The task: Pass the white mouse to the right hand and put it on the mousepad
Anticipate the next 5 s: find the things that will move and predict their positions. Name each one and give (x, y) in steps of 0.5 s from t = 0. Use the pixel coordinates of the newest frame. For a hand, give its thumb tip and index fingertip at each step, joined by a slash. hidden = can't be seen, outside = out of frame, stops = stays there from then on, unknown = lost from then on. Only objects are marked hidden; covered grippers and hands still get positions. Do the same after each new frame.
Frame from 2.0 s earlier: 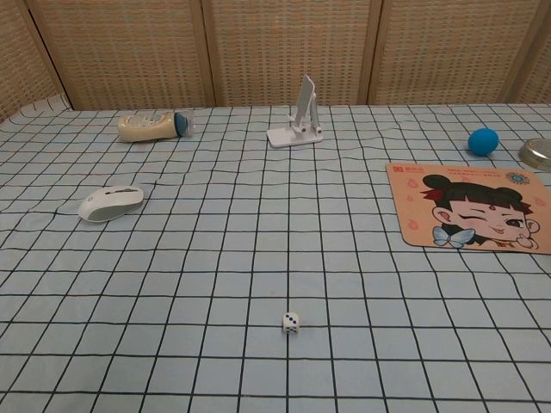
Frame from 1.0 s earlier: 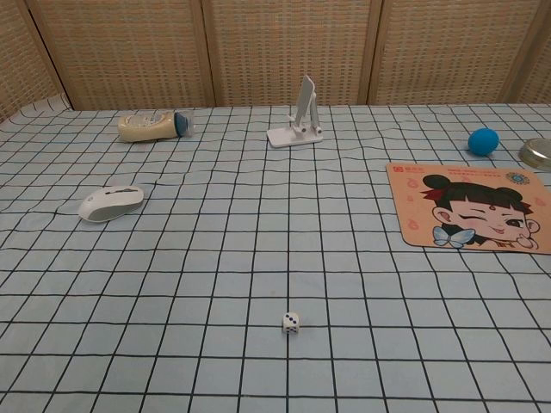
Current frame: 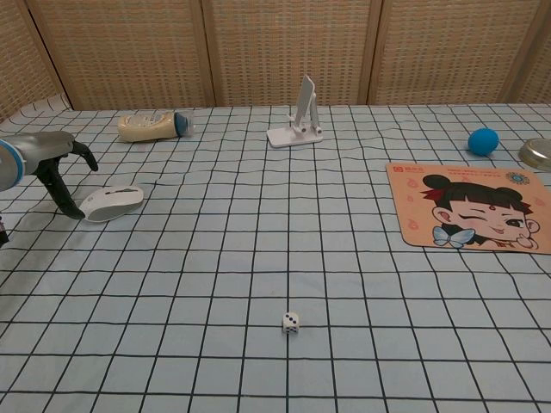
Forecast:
white computer mouse: (111, 203) (111, 203) (116, 199) (138, 176) (238, 175) (315, 193) (342, 217) stops
left robot hand: (84, 216)/(96, 169) (106, 222)/(117, 181) (113, 224)/(122, 183) (139, 194)/(139, 158) (235, 194)/(240, 156) (311, 213)/(327, 175) (332, 214)/(358, 140) (219, 173)/(244, 89) outside outside outside
right robot hand: outside outside outside outside outside outside outside outside outside (454, 195)/(422, 90) (335, 229)/(313, 147)

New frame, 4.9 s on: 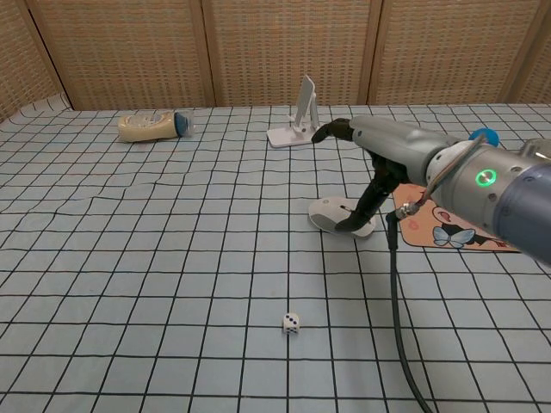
white computer mouse: (342, 217) (342, 217) (342, 217) (342, 217) (350, 216) (432, 165) (483, 136) (508, 134) (519, 138) (515, 147) (504, 164)
right robot hand: (337, 228)/(313, 141) (330, 232)/(314, 169) (336, 238)/(325, 175) (343, 241)/(334, 196) (351, 238)/(343, 196) (438, 188)/(422, 146) (494, 157)/(465, 120) (529, 150)/(483, 125) (546, 148)/(494, 134) (544, 150)/(487, 145) (532, 159)/(472, 168)

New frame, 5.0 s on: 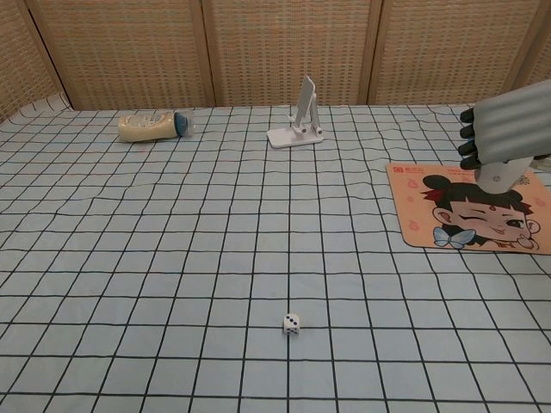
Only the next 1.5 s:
white computer mouse: (504, 164) (511, 190) (502, 200) (484, 198)
right robot hand: (532, 159)/(472, 168) (534, 184)/(475, 193) (525, 185)/(462, 200) (508, 169)/(449, 181)

